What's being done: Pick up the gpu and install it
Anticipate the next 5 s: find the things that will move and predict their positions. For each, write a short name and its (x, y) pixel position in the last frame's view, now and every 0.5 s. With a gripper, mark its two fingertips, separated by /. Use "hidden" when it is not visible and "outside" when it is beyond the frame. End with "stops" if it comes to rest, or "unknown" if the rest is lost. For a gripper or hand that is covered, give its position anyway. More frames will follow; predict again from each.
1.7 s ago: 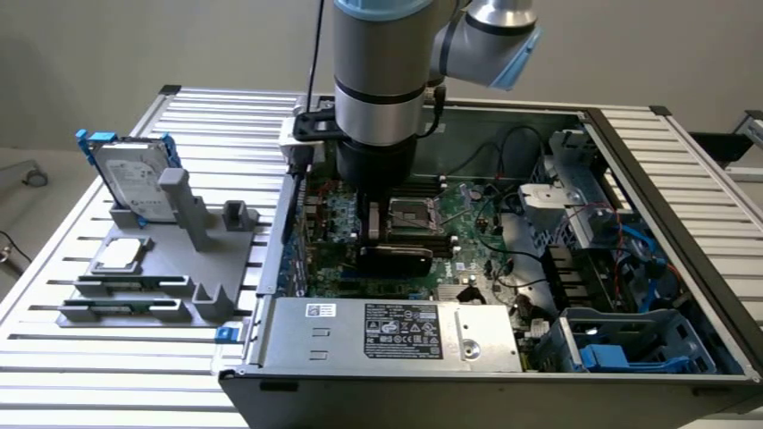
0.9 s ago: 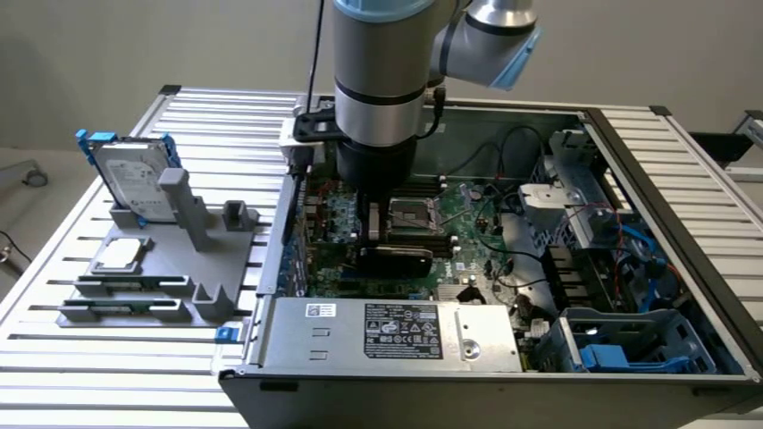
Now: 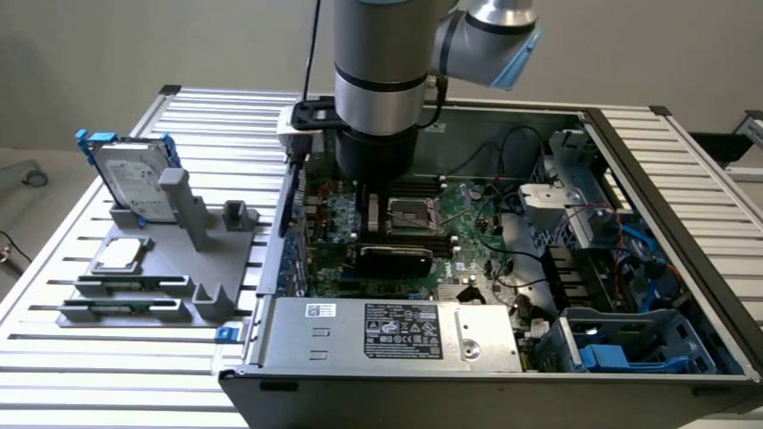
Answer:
gripper: (369, 235)/(369, 235) (364, 231)/(364, 232) (354, 231)/(354, 231) (347, 231)/(347, 231) (344, 233)/(344, 233) (340, 237)/(340, 237) (330, 236)/(330, 237) (323, 235)/(323, 235) (320, 231)/(320, 231) stops

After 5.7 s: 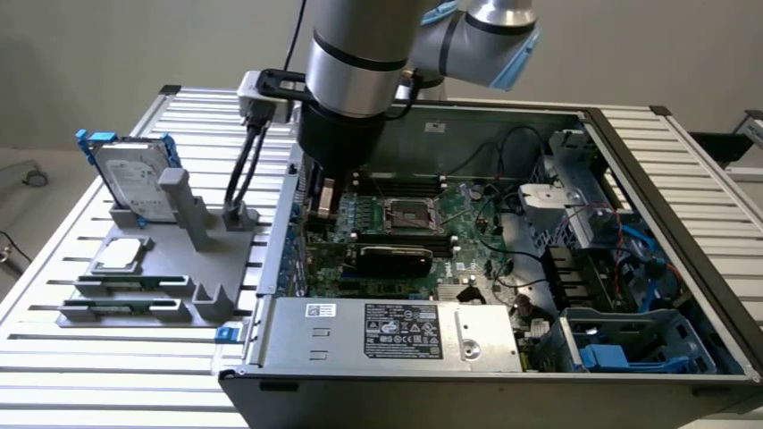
gripper: (316, 227)/(316, 228) (314, 227)/(314, 228) (312, 227)/(312, 227) (310, 224)/(310, 225) (310, 224)/(310, 225) (310, 227)/(310, 227) (310, 227)/(310, 228) (311, 221)/(311, 221) (320, 217)/(320, 218) (335, 217)/(335, 218) (348, 218)/(348, 218)

